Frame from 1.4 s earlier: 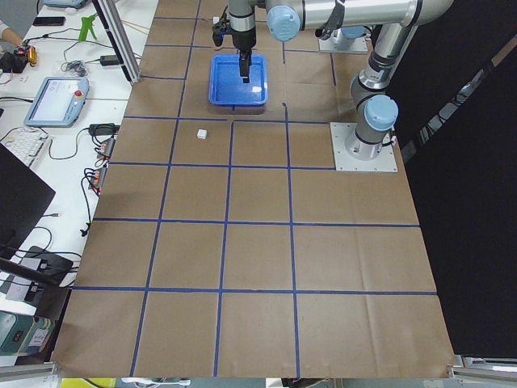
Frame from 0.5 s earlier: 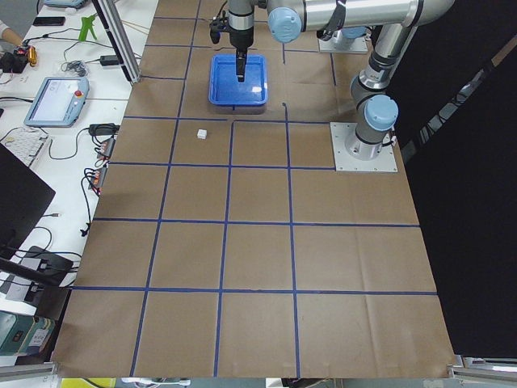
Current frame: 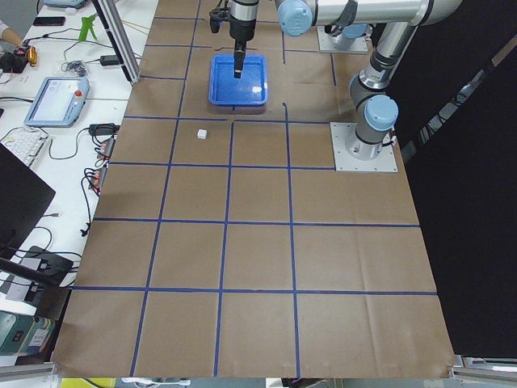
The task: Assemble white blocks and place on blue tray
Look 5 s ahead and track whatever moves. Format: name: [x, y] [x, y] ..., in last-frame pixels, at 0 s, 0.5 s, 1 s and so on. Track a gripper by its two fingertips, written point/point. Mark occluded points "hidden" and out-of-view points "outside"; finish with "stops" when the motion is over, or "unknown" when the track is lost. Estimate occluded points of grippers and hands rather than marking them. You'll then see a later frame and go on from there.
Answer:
small white block: [202, 134] [202, 134] [202, 134] [202, 134] [202, 134] [202, 134] [202, 134] [202, 134] [202, 134] [204, 126] [211, 102]
robot's left gripper: [237, 79]/[239, 64] [224, 106]/[227, 90] [197, 123]/[201, 107] [203, 126]/[208, 110] [218, 130]/[224, 115] [212, 133]/[218, 118] [205, 137]/[212, 122] [200, 139]/[206, 125] [200, 141]/[206, 130] [200, 136]/[203, 130] [205, 112]/[207, 107]
robot's right gripper: outside outside outside outside outside outside [224, 12]/[209, 12] [225, 20]/[210, 20] [225, 21]/[212, 21] [222, 22]/[214, 22] [220, 21]/[214, 21]

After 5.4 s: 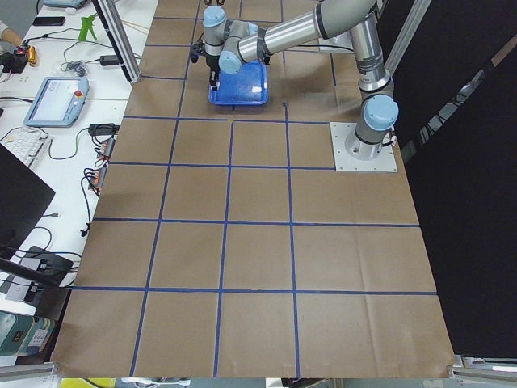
small white block: [216, 86] [223, 81] [230, 77] [236, 74] [238, 77] [239, 81] stops
small white block: hidden hidden hidden hidden hidden hidden hidden hidden [233, 48] [235, 55] [237, 63]
robot's left gripper: [216, 91]/[217, 85] [232, 79]/[233, 74] [236, 79]/[239, 74] [234, 79]/[240, 77] [238, 84]/[245, 84] [238, 85]/[245, 85] [233, 83]/[249, 83] [229, 71]/[248, 71] [238, 58]/[258, 53] [253, 49]/[264, 37] [260, 46]/[263, 33]
robot's right gripper: [220, 16]/[214, 16] [225, 8]/[218, 9] [231, 10]/[225, 10] [236, 15]/[230, 14] [237, 22]/[231, 21] [238, 28]/[232, 27] [239, 33]/[232, 32] [239, 37]/[233, 36] [238, 46]/[232, 45] [240, 57]/[233, 56] [244, 65]/[237, 64]

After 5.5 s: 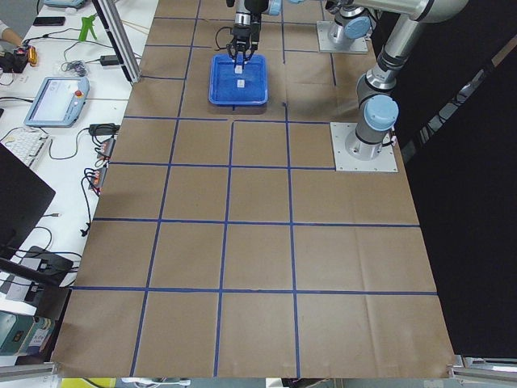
small white block: [238, 70] [239, 73] [240, 75] [241, 77] stops
robot's left gripper: [254, 50]/[254, 35] [240, 56]/[240, 40] [229, 55]/[230, 39] [233, 64]/[234, 48] [232, 67]/[233, 51] [233, 67]/[234, 51] [234, 66]/[234, 51] [235, 66]/[235, 51] [235, 66]/[236, 50] [240, 66]/[240, 50] [245, 65]/[245, 49]
robot's right gripper: [243, 71]/[236, 70] [244, 74]/[237, 74] [244, 77]/[237, 76] [245, 79]/[238, 78] stops

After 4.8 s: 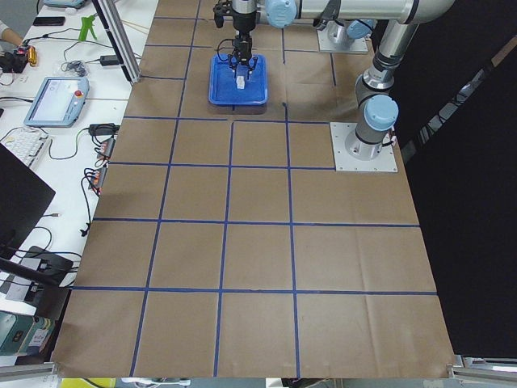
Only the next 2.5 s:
robot's right gripper: [248, 81]/[237, 80] [249, 79]/[235, 78] [246, 66]/[229, 64] [242, 40]/[226, 35] [240, 13]/[233, 4] outside

